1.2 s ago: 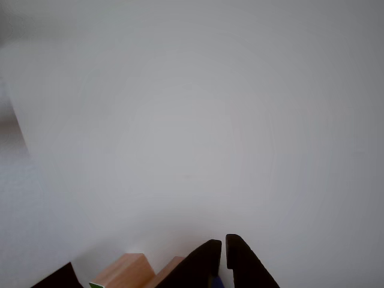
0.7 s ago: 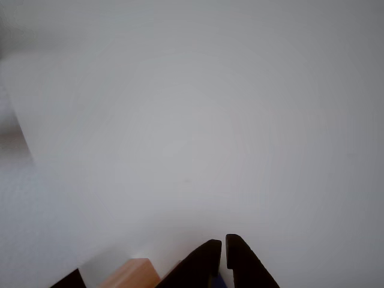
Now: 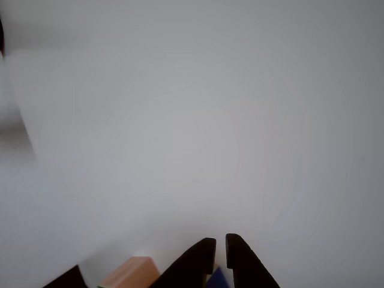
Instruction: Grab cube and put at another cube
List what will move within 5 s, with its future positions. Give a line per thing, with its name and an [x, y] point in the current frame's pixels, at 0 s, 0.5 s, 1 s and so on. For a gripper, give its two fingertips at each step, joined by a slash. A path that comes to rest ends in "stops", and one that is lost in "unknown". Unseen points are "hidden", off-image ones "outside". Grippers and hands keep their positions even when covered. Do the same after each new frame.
wooden cube with green face: [132, 283] [147, 239] [162, 195] [159, 182] [145, 190] [138, 200] [132, 224] [126, 242] [144, 239] [162, 236] [165, 237]
black robot gripper: [212, 239]/[230, 234] [155, 238]/[231, 233] [99, 237]/[231, 232] [58, 241]/[232, 231] [34, 247]/[232, 230] [34, 247]/[232, 230] [40, 246]/[232, 230] [55, 243]/[232, 230] [76, 239]/[232, 229] [97, 235]/[233, 229] [101, 235]/[233, 230]

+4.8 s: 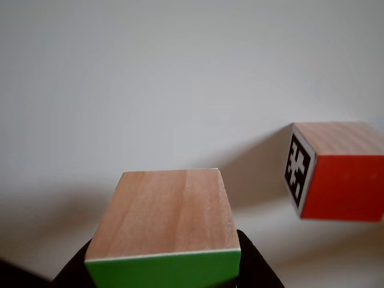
wooden cube with green face: [165, 236] [165, 238] [165, 237] [165, 237] [165, 237] [162, 240] [150, 240] [160, 185] hidden hidden hidden
black robot gripper: [101, 235]/[233, 230] [101, 236]/[233, 231] [101, 236]/[233, 231] [101, 236]/[233, 231] [101, 236]/[233, 231] [96, 236]/[233, 231] [74, 237]/[232, 230] [65, 241]/[232, 230] [124, 241]/[231, 232] [183, 240]/[231, 233] [218, 240]/[230, 234]

